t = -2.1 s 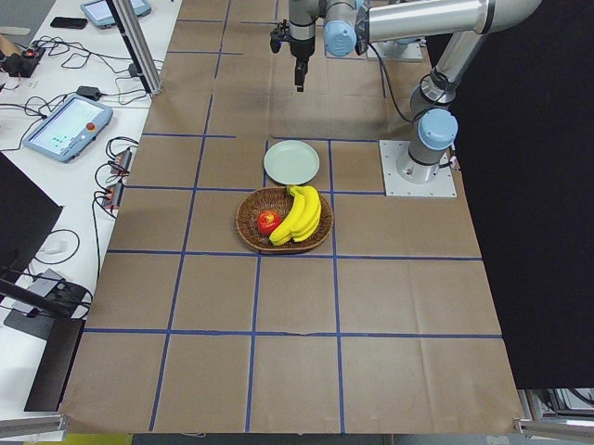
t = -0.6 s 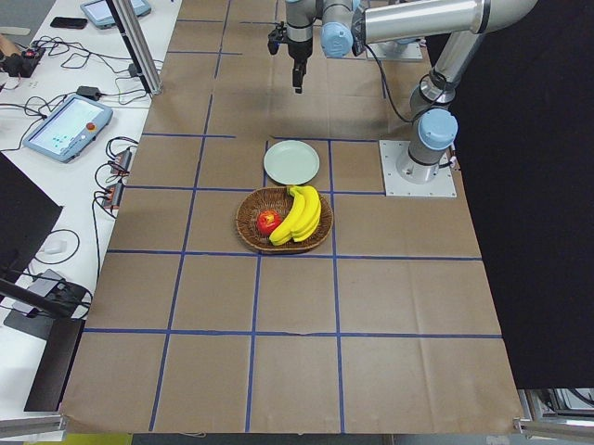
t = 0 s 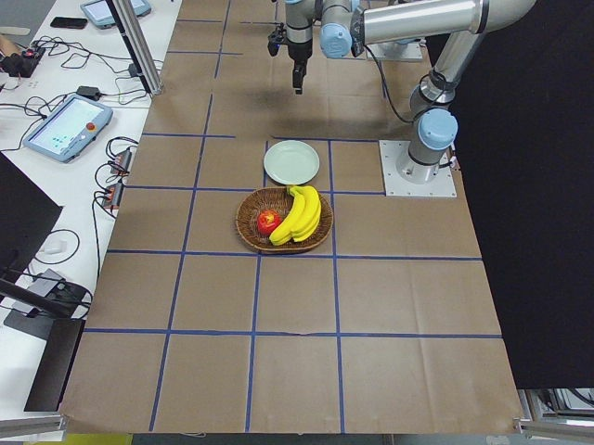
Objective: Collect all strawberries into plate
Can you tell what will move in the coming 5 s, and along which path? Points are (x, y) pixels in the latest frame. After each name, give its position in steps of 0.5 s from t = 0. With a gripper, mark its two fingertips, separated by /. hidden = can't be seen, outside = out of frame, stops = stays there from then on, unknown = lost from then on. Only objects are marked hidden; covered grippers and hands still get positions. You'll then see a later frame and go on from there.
red strawberry: hidden hidden hidden hidden hidden hidden hidden (279, 80) (278, 85) (277, 92) (277, 96)
robot's right gripper: (294, 35)/(296, 23) (293, 53)/(293, 41) (292, 57)/(293, 45) (294, 58)/(295, 49) (295, 56)/(295, 51) (290, 51)/(291, 46) (281, 49)/(282, 44) (281, 79)/(282, 74) (278, 95)/(280, 90) (272, 85)/(276, 74) (272, 41)/(275, 29)

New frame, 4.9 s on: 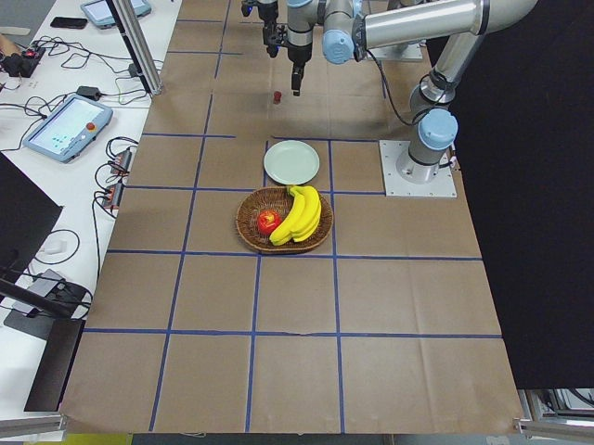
red strawberry: (277, 96) (277, 96) (277, 96) (277, 96) (277, 96) (277, 96) (277, 98) (286, 117) (303, 148) (305, 154) (308, 161)
red strawberry: hidden hidden hidden hidden hidden hidden hidden hidden (274, 35) (273, 55) (272, 76)
robot's left gripper: (297, 96)/(301, 79) (290, 99)/(290, 80) (282, 97)/(284, 79) (280, 101)/(283, 84) (278, 104)/(281, 87) (278, 102)/(280, 93) (275, 97)/(277, 90) (286, 121)/(289, 115) (307, 158)/(310, 151) (308, 168)/(313, 156) (306, 169)/(313, 151)
robot's right gripper: (271, 54)/(274, 43) (278, 24)/(278, 13) (290, 27)/(289, 16) (297, 41)/(297, 30) (294, 44)/(294, 33) (292, 43)/(292, 35) (292, 42)/(292, 37) (286, 36)/(285, 32) (273, 40)/(274, 36) (274, 76)/(275, 71) (273, 91)/(274, 87)

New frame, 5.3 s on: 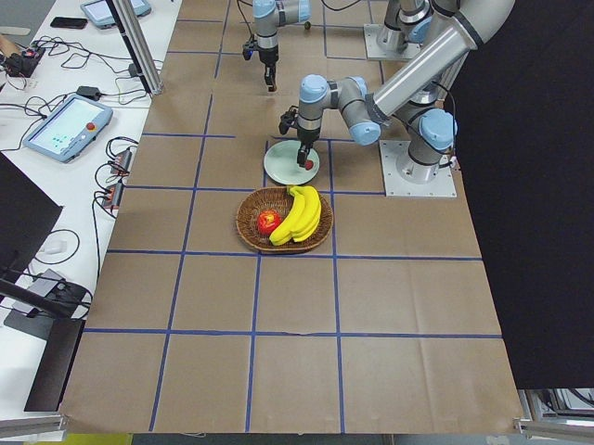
red strawberry: (271, 88) (287, 89) hidden (290, 89) (290, 89) (290, 89) (288, 87) (287, 88) (285, 111) (289, 130) (294, 148)
red strawberry: (307, 25) (307, 25) (307, 25) (307, 25) (307, 25) (307, 25) (306, 20) (304, 15) (296, 13) (288, 33) (280, 63)
robot's left gripper: (303, 166)/(310, 148) (298, 155)/(303, 136) (297, 127)/(299, 108) (293, 101)/(295, 82) (285, 90)/(287, 75) (287, 95)/(289, 81) (289, 92)/(289, 87) (282, 92)/(284, 86) (279, 111)/(282, 106) (288, 143)/(291, 138) (293, 163)/(296, 158)
robot's right gripper: (273, 92)/(274, 88) (268, 83)/(271, 73) (266, 42)/(267, 30) (279, 16)/(277, 5) (293, 17)/(292, 6) (306, 27)/(306, 17) (307, 30)/(306, 20) (306, 30)/(305, 24) (298, 21)/(297, 17) (281, 20)/(281, 16) (280, 60)/(280, 55)

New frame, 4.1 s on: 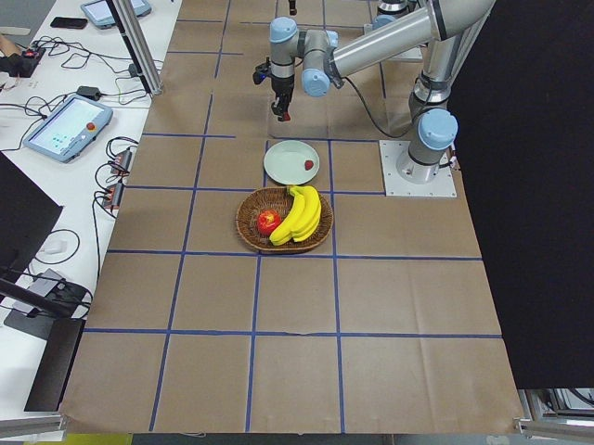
red strawberry: (285, 117) (290, 135) (295, 154) (298, 164) stops
red strawberry: (293, 12) (286, 42) (278, 72) (274, 89) hidden (284, 96) stops
robot's left gripper: (282, 121)/(285, 116) (289, 152)/(293, 147) (293, 164)/(297, 158) (291, 163)/(298, 150) (289, 155)/(296, 138) (290, 137)/(295, 120) (291, 110)/(292, 92) (288, 99)/(290, 83) (288, 105)/(291, 89) (286, 103)/(288, 92) (286, 100)/(287, 94)
robot's right gripper: (293, 17)/(292, 13) (280, 28)/(280, 24) (279, 73)/(279, 69) (273, 96)/(274, 91) (269, 90)/(273, 79) (269, 34)/(273, 22) outside outside stops

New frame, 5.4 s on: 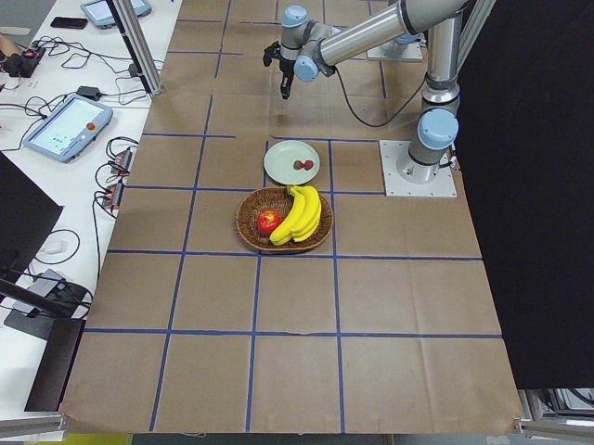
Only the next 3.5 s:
red strawberry: (285, 95) (289, 116) (293, 136) (297, 154) (295, 152) stops
robot's left gripper: (286, 100)/(288, 95) (299, 133)/(302, 128) (305, 157)/(308, 152) (300, 163)/(306, 150) (296, 156)/(303, 139) (296, 126)/(300, 108) (303, 89)/(305, 70) (310, 83)/(308, 65)

